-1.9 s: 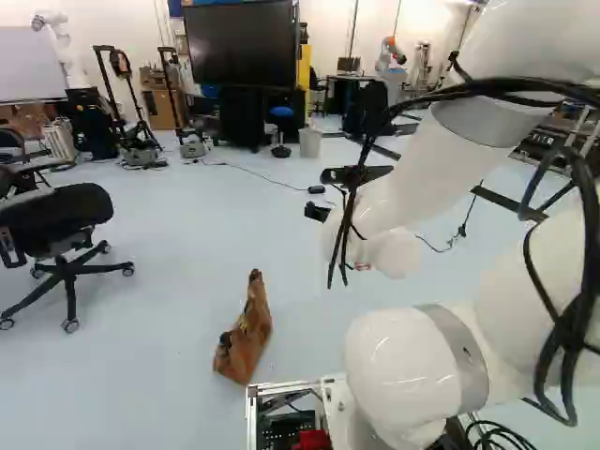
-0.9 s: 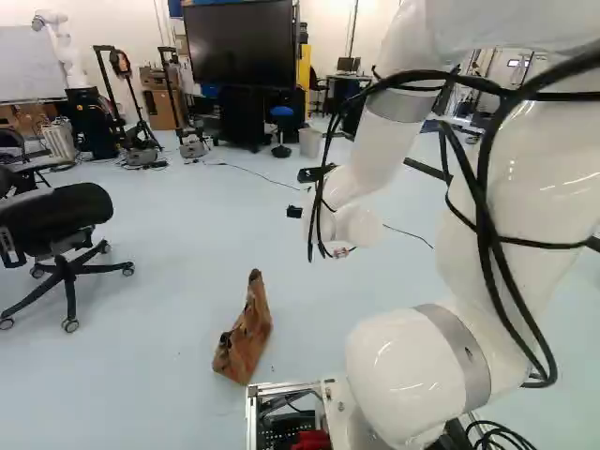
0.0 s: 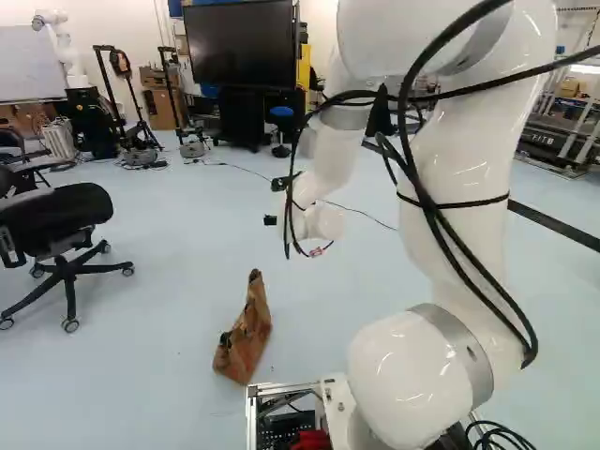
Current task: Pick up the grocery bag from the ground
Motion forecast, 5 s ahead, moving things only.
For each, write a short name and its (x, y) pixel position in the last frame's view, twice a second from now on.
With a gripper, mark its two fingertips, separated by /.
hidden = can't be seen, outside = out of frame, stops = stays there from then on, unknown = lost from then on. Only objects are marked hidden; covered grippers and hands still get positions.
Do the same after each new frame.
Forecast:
robot's right gripper: (269, 218)/(303, 212) (258, 229)/(290, 221) (251, 242)/(281, 233) (243, 259)/(273, 248) (234, 266)/(265, 259) (230, 279)/(262, 280) (227, 291)/(258, 291) (228, 300)/(260, 299) (231, 308)/(262, 305) (232, 313)/(262, 311) (233, 318)/(263, 315)

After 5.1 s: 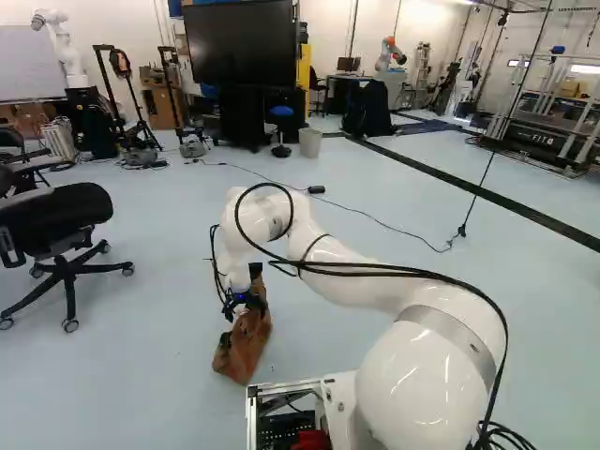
brown paper grocery bag: (245, 332) (246, 333) (247, 333) (247, 331) (244, 331) (244, 331) (246, 330) (249, 328) (252, 326) (258, 324) (264, 323)
robot's right gripper: (233, 319)/(263, 316) (245, 322)/(253, 321) (248, 319)/(249, 319) (247, 318)/(248, 318) (245, 317)/(246, 316) (244, 317)/(245, 317) (246, 316)/(247, 316) (249, 314)/(251, 314) (254, 312)/(255, 312) (260, 309)/(261, 309) (266, 306)/(267, 306)

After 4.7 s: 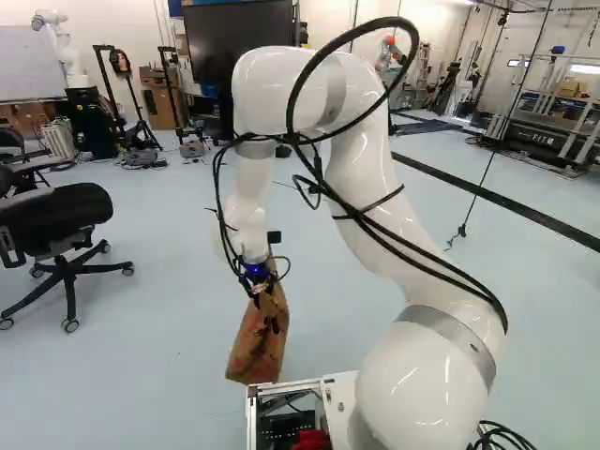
brown paper grocery bag: (260, 323) (266, 323) (272, 323) (279, 322) (281, 319) (281, 314) (282, 296) (286, 274) (296, 249) (306, 232) (312, 221)
robot's right gripper: (262, 308)/(263, 308) (268, 305)/(270, 305) (275, 301)/(277, 301) (283, 297)/(284, 297) (286, 295)/(287, 295) (286, 288)/(288, 288) (288, 275)/(289, 275) (293, 255)/(295, 256) (304, 232)/(306, 232) (316, 216)/(317, 216) (324, 206)/(326, 206)

